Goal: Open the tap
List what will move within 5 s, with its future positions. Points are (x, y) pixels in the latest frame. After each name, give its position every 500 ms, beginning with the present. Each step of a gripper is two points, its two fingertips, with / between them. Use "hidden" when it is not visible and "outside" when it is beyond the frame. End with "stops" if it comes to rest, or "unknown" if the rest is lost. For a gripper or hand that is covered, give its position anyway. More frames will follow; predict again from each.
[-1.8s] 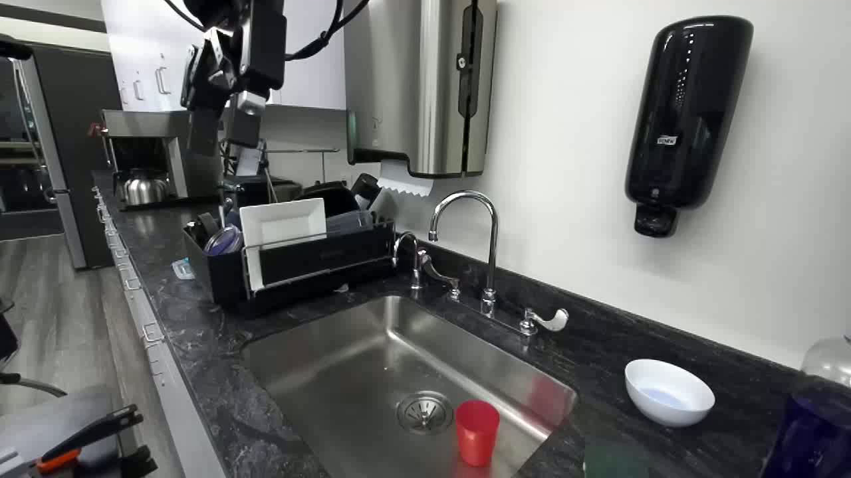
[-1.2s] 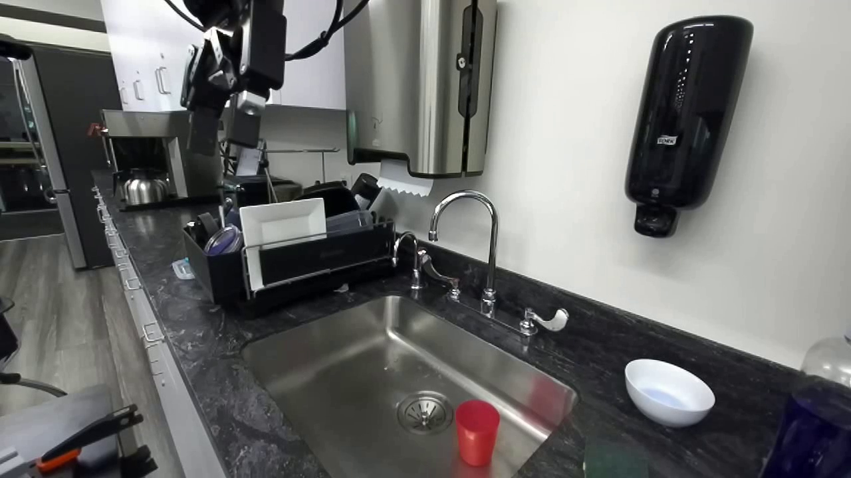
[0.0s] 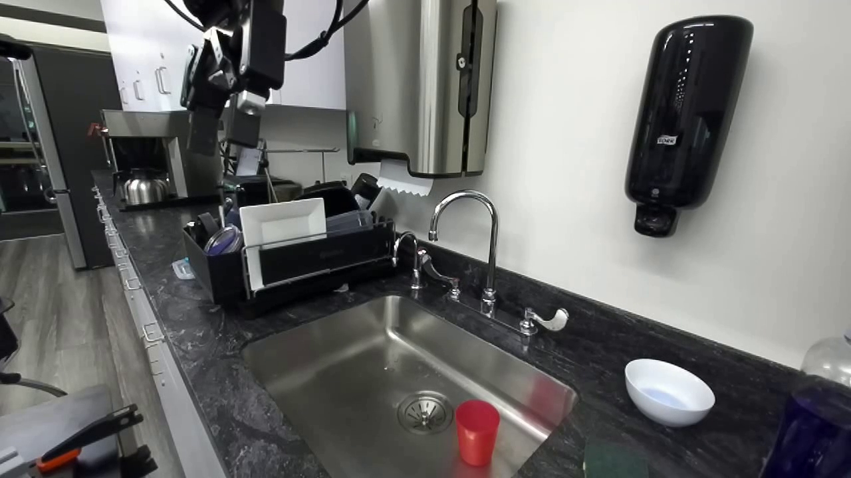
gripper: (246, 144)/(206, 152) (246, 144)/(206, 152) (246, 144)/(206, 152) (246, 144)/(206, 152) (247, 144)/(206, 153) (318, 172)/(269, 177) (399, 209)/(336, 208) (447, 236)/(378, 234) (500, 238)/(432, 240) stops

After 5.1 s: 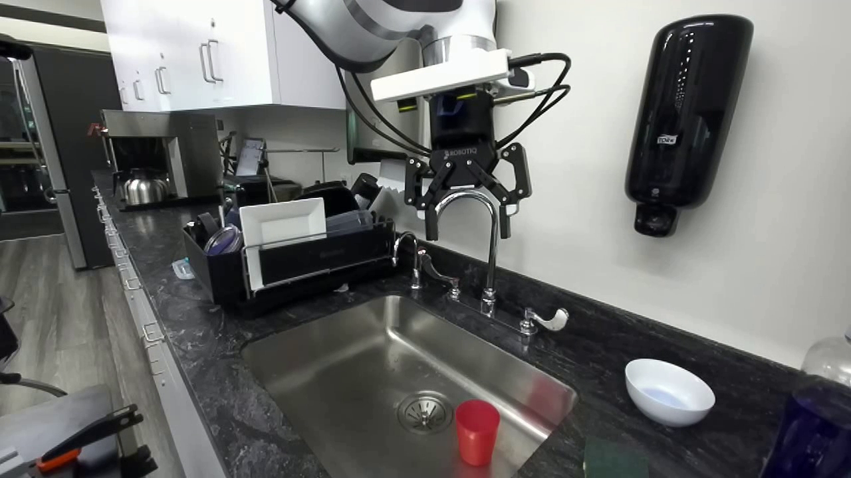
gripper: (505, 237)/(437, 240) (561, 250)/(487, 255) (562, 260)/(497, 263) (560, 276)/(500, 278) (565, 284)/(509, 291) (558, 291)/(508, 300) (567, 288)/(517, 299) (567, 289)/(517, 300) (567, 289)/(517, 300) (567, 289)/(517, 300) (572, 292)/(523, 305)

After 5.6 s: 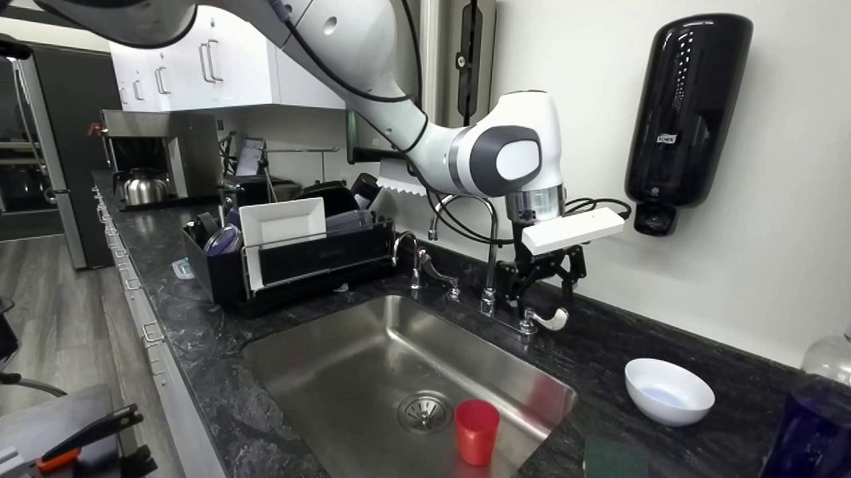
gripper: (566, 303)/(522, 317) (571, 299)/(530, 317) (568, 295)/(529, 313) (570, 305)/(531, 324) (563, 316)/(523, 332) (563, 313)/(523, 327) (561, 315)/(522, 329) (561, 318)/(521, 333) (559, 319)/(520, 334) (547, 327)/(507, 340) (544, 329)/(504, 341)

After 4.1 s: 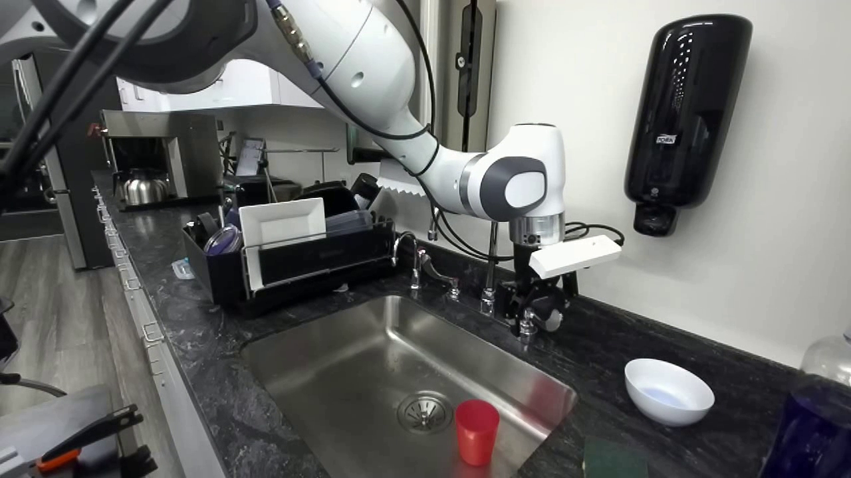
chrome tap lever handle: (544, 320) (539, 320) (534, 320) (529, 320) stops
gripper: (558, 321)/(518, 335) (545, 329)/(506, 341) (543, 329)/(504, 341) (534, 325)/(493, 337) (527, 322)/(485, 333) (525, 322)/(484, 333) (526, 323)/(484, 333) (545, 328)/(498, 336) (556, 315)/(506, 319) (550, 318)/(495, 316) (519, 329)/(463, 320)

